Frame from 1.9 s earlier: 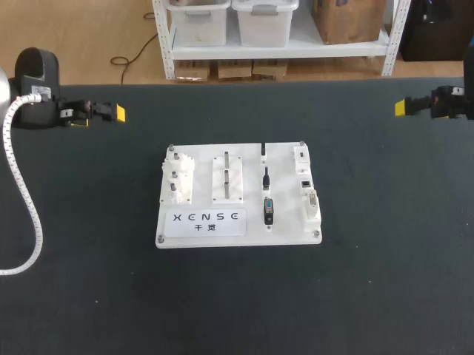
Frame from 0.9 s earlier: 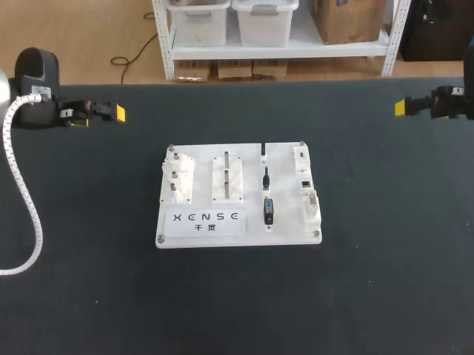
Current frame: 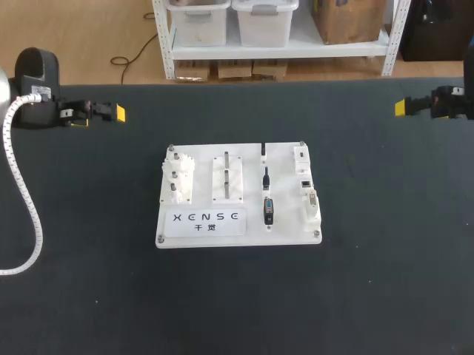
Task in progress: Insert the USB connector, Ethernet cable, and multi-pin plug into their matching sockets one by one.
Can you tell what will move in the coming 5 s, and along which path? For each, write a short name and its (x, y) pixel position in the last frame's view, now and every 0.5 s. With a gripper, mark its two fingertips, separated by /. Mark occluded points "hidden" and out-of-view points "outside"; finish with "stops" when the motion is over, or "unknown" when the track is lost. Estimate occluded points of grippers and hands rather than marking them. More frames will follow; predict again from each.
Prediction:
robot's right gripper: (398, 111)/(431, 113) (357, 112)/(393, 111) (299, 133)/(342, 129) (270, 134)/(317, 131) (262, 134)/(308, 127) (261, 138)/(307, 134) (256, 142)/(299, 139) (247, 141)/(288, 139) (250, 150)/(291, 147) (255, 153)/(283, 151) (262, 152)/(275, 152)

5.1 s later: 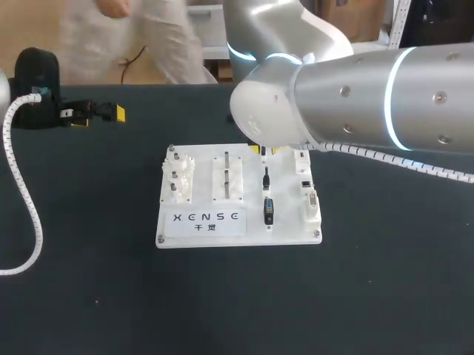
small black USB connector: (263, 149) (263, 149) (264, 149) (264, 148) (271, 148) (286, 147) (301, 146) (304, 148) stops
robot's right gripper: (262, 152)/(274, 152) (263, 148)/(273, 148) (264, 150)/(268, 150) (265, 149)/(269, 149) (264, 141)/(268, 141) (282, 133)/(286, 134) (301, 144)/(305, 144) (305, 147)/(309, 147) (302, 147)/(306, 147) (305, 151)/(309, 151) (303, 153)/(310, 154)

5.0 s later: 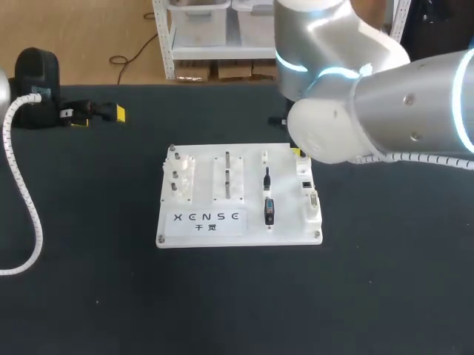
black Ethernet plug: (266, 178) (266, 178) (266, 178) (266, 178) (266, 178) (266, 178) (266, 178) (266, 178) (270, 175) (284, 165) (308, 170)
robot's right gripper: (303, 153)/(310, 154) (277, 141)/(314, 143) (251, 169)/(297, 171) (249, 181)/(294, 182) (249, 183)/(294, 183) (250, 186)/(294, 184) (255, 184)/(286, 183) (264, 182)/(277, 182) (266, 179)/(272, 179) (284, 168)/(290, 168) (307, 173)/(314, 173)

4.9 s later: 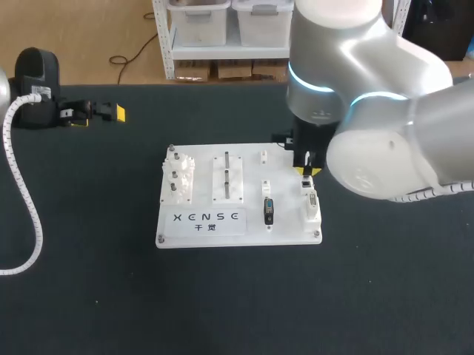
black Ethernet plug: (307, 169) (310, 173) (309, 175) (309, 173) (309, 176) (308, 178) (307, 179) hidden hidden hidden hidden
robot's right gripper: (305, 172)/(312, 172) (308, 176)/(314, 176) (307, 178)/(314, 178) (307, 176)/(314, 176) (306, 179)/(313, 179) (308, 181)/(315, 182) (300, 175)/(317, 177) (265, 175)/(312, 180) (251, 203)/(299, 205) (258, 211)/(283, 211) (267, 212)/(276, 212)

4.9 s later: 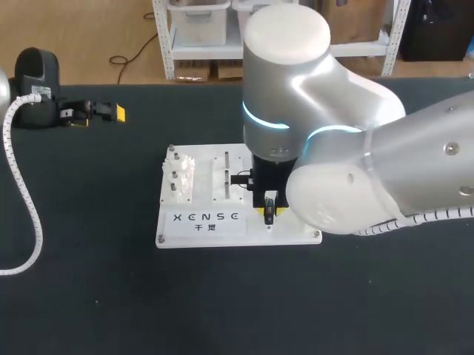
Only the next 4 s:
black multi-pin plug: (269, 212) (270, 205) (291, 196) (311, 187) (314, 188) (314, 191) stops
robot's right gripper: (266, 213)/(277, 212) (268, 207)/(276, 206) (285, 186)/(294, 186) (310, 184)/(319, 184) (313, 189)/(322, 189) stops

